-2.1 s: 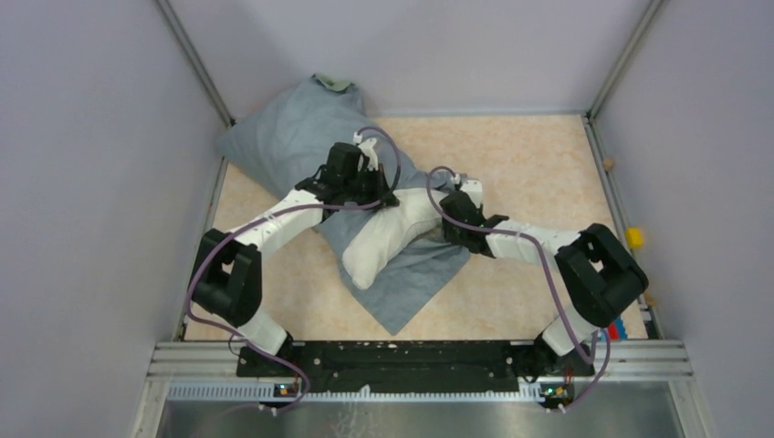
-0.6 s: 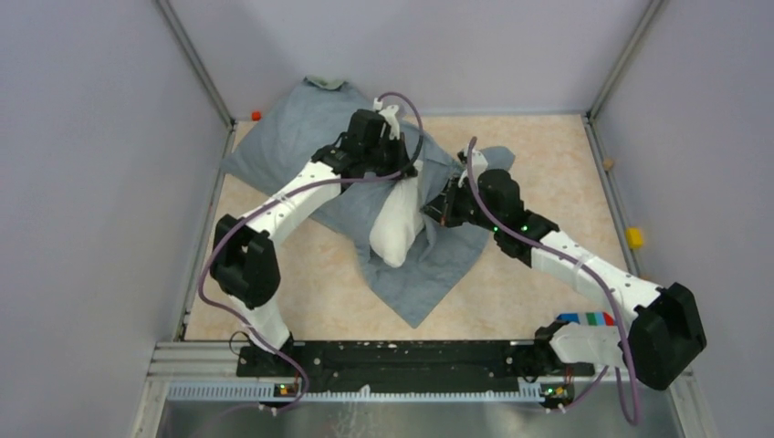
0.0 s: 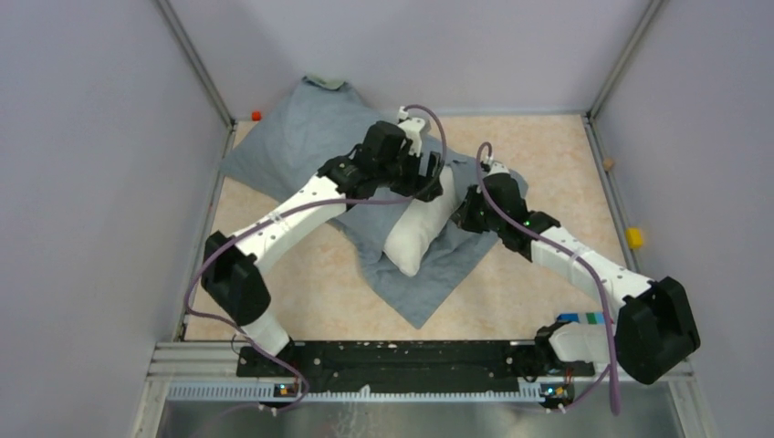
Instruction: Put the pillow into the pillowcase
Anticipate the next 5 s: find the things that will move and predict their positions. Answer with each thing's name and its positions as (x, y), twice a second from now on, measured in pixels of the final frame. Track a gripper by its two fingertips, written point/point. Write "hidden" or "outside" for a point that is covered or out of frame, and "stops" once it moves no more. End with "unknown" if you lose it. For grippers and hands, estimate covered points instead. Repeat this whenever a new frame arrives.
white pillow: (347, 174) (347, 173) (348, 170) (350, 168) (351, 167) (352, 167) (353, 164) (354, 160) hidden hidden hidden
robot's left gripper: (413, 183)/(442, 192) (393, 233)/(424, 248) (416, 221)/(416, 221) (431, 209)/(431, 209) (435, 206)/(435, 206) (440, 205)/(440, 205) (442, 201)/(442, 201) (455, 192)/(455, 192) (455, 222)/(455, 222) (424, 218)/(448, 223) (413, 205)/(444, 215)
robot's right gripper: (452, 216)/(453, 217) (444, 224)/(454, 228) (452, 234)/(460, 237) (447, 221)/(449, 222) (452, 210)/(461, 217) (454, 202)/(464, 210) (462, 209)/(462, 210) (450, 219)/(451, 219) (435, 214)/(436, 214) (450, 215)/(459, 215) (453, 210)/(467, 212)

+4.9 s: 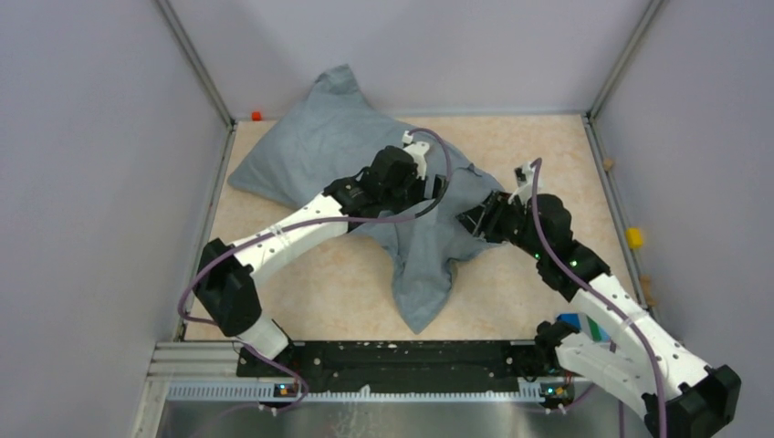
grey-blue pillowcase: (370, 188) (367, 194) (372, 199) (374, 201) (373, 200) (372, 196) (371, 190) (369, 191) (369, 191) (371, 199) (377, 218)
robot's left gripper: (418, 206)/(448, 215) (385, 180)/(420, 193) (395, 166)/(428, 186) (395, 201)/(425, 220) (388, 210)/(418, 228) (400, 194)/(431, 212) (420, 175)/(420, 175) (424, 171)/(424, 171) (428, 187)/(428, 187) (450, 179)/(450, 179) (472, 198)/(472, 198)
robot's right gripper: (457, 214)/(470, 216) (456, 250)/(467, 253) (466, 239)/(479, 242) (447, 191)/(461, 195) (441, 183)/(451, 189) (452, 130)/(452, 130) (447, 138)/(449, 139) (435, 192)/(453, 195) (435, 181)/(435, 181) (406, 171)/(406, 172) (435, 201)/(446, 206)

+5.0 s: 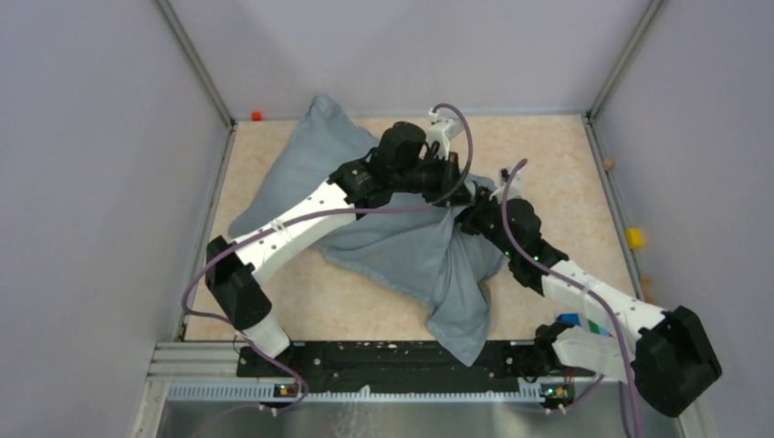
robot's left gripper: (473, 199)/(473, 199) (458, 219)/(461, 220) (445, 242)/(472, 260) (390, 312)/(419, 327) (424, 304)/(441, 309) (428, 309)/(428, 309) (412, 314)/(412, 314) (398, 306)/(412, 311) (430, 269)/(450, 276) (438, 271)/(438, 271) (434, 298)/(434, 298)
robot's right gripper: (435, 202)/(446, 207) (479, 224)/(494, 231) (492, 153)/(513, 164) (469, 171)/(488, 180) (468, 176)/(484, 184) (477, 176)/(478, 176) (479, 132)/(479, 133) (487, 143)/(487, 143) (489, 144)/(489, 144) (488, 143)/(488, 143) (487, 138)/(487, 138)

